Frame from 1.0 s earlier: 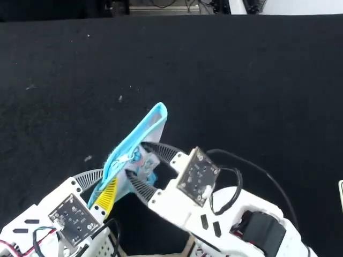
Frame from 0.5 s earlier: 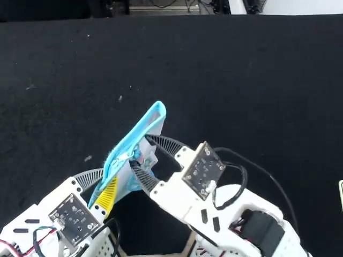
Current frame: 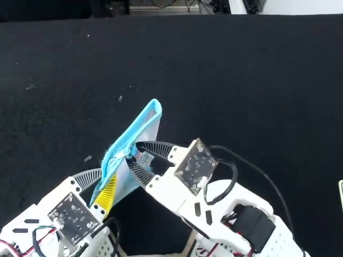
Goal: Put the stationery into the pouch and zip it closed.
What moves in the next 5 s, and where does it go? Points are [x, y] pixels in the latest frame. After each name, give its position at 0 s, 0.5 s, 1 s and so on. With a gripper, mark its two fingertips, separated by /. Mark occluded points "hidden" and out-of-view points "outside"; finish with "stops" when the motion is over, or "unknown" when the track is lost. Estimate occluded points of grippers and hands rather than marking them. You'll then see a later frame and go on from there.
translucent blue zipper pouch: [127, 157] [130, 156] [132, 156] [137, 156] [139, 156] [137, 156] [115, 137] [86, 101] [108, 91] [148, 98] [155, 111]
left gripper: [111, 170]/[116, 175] [114, 169]/[119, 174] [114, 168]/[120, 172] [115, 169]/[120, 173] [117, 169]/[122, 173] [116, 169]/[121, 173] [99, 150]/[104, 156] [79, 111]/[86, 116] [100, 97]/[106, 101] [132, 108]/[138, 111] [132, 114]/[140, 117]
right gripper: [126, 157]/[136, 143] [146, 141]/[153, 124] [161, 122]/[170, 105] [196, 106]/[207, 95] [202, 108]/[214, 96] [198, 118]/[215, 104] [203, 128]/[227, 113] [217, 127]/[232, 120] [207, 135]/[216, 132] [204, 143]/[212, 140] [202, 142]/[210, 140]

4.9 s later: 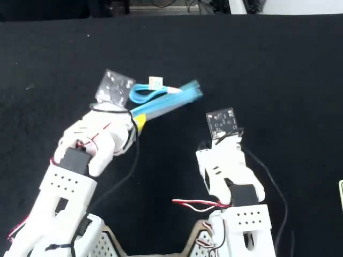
translucent blue zipper pouch: [155, 108] [155, 122] [155, 135] [154, 146] stops
left gripper: [138, 111]/[145, 115] [110, 122]/[120, 125] [81, 134]/[96, 134] [60, 147]/[74, 147] [66, 157]/[74, 158] [70, 160]/[76, 161] stops
right gripper: [204, 142]/[212, 140] [198, 144]/[205, 142] [191, 146]/[198, 144] [186, 148]/[192, 146] [200, 149]/[206, 147] [234, 152]/[239, 152] [233, 155]/[239, 155] [232, 158]/[238, 158] stops

